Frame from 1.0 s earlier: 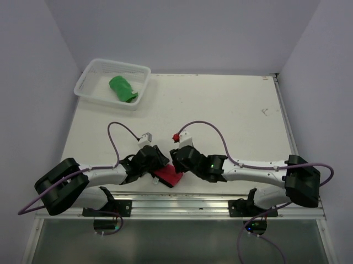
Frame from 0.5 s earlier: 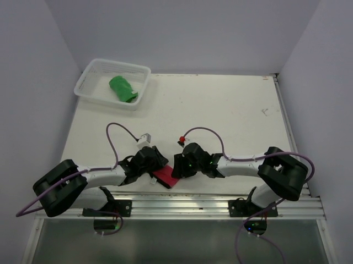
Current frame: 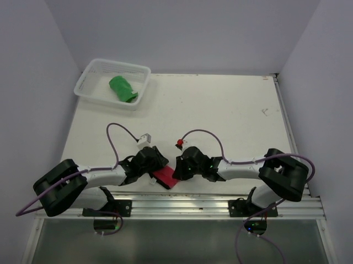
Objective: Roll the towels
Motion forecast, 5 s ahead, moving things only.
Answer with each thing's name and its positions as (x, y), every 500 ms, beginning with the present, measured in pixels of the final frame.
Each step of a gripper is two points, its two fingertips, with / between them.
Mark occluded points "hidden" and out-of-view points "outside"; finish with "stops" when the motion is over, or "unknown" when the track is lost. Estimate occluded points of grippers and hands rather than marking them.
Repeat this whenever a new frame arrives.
robot's left gripper: (164, 161)/(167, 160) (165, 150)/(171, 149) (163, 159)/(168, 157) (159, 167)/(165, 165) (159, 167)/(164, 165) (158, 168)/(163, 166) (158, 168)/(162, 166) (158, 168)/(162, 166) (158, 168)/(162, 166) (155, 169)/(168, 163) (142, 168)/(158, 162)
robot's right gripper: (174, 176)/(174, 176) (177, 174)/(177, 174) (172, 179)/(173, 179) (172, 179)/(172, 179) (170, 181)/(178, 173) (171, 179)/(179, 173) (170, 187)/(177, 182) (168, 186)/(176, 181) (172, 184)/(174, 183) (173, 184)/(173, 184) (175, 179)/(175, 179)

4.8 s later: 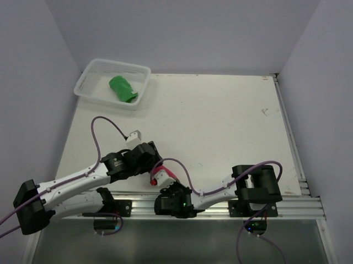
red rolled towel: (165, 176) (165, 176) (166, 174) (164, 177) (166, 177) (157, 168) (137, 133) (112, 81) (110, 86) (108, 90) (107, 93)
robot's left gripper: (146, 167)/(162, 160) (143, 175)/(160, 169) (148, 176)/(164, 169) (152, 173)/(168, 166) (164, 171)/(167, 170) (161, 167)/(164, 166) (139, 117)/(142, 116) (100, 76)/(103, 74) (105, 92)/(108, 90) (98, 94)/(112, 87) (87, 80)/(103, 70)
robot's right gripper: (175, 180)/(175, 179) (173, 180)/(173, 180) (171, 183)/(171, 183) (166, 186)/(167, 186) (166, 188)/(169, 184) (164, 188)/(179, 175) (178, 176)/(193, 166) (186, 159)/(201, 153) (188, 154)/(204, 150) (188, 153)/(203, 149) (202, 130)/(221, 130)

